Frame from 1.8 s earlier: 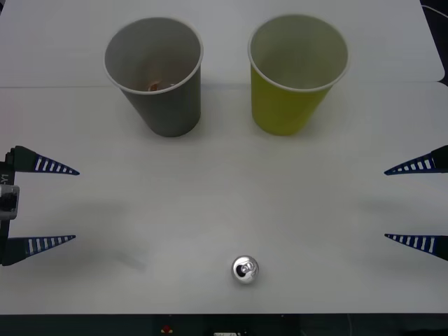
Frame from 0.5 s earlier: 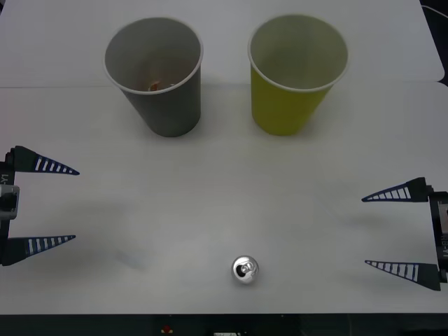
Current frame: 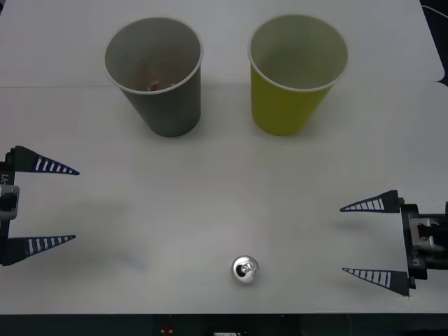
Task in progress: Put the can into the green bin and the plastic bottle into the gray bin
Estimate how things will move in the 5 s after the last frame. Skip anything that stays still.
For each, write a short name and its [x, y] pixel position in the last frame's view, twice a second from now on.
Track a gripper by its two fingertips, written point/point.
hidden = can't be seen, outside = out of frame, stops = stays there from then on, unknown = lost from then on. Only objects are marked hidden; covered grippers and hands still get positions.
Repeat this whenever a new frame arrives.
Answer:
black soda can: [245, 270] [245, 270] [245, 270] [245, 270] [245, 270] [246, 269] [250, 265] [259, 257] [278, 240] [294, 220] [313, 195]
robot's right gripper: [347, 267]/[344, 212] [317, 279]/[314, 226] [288, 289]/[287, 237] [265, 294]/[265, 241] [243, 295]/[247, 242] [236, 289]/[240, 248] [238, 270]/[238, 265] [244, 261]/[245, 257] [267, 242]/[268, 238] [276, 220]/[277, 216] [296, 191]/[298, 188]

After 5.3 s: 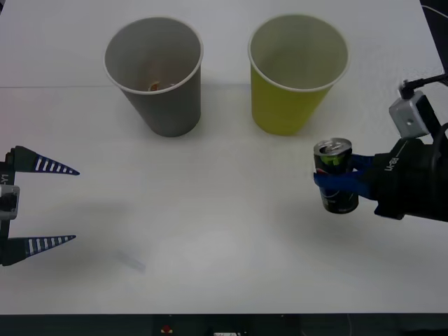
black soda can: [336, 175] [365, 132] [370, 89] [351, 45] [332, 41] [304, 69] [285, 91] [288, 93] [291, 87] stops
robot's right gripper: [319, 168]/[321, 165] [348, 126]/[351, 123] [353, 83]/[356, 80] [338, 44]/[341, 42] [325, 21]/[328, 19] [304, 16]/[308, 13] [288, 29]/[319, 3] [292, 36]/[324, 7] [311, 53]/[339, 20] [339, 108]/[350, 61] [360, 161]/[362, 106]

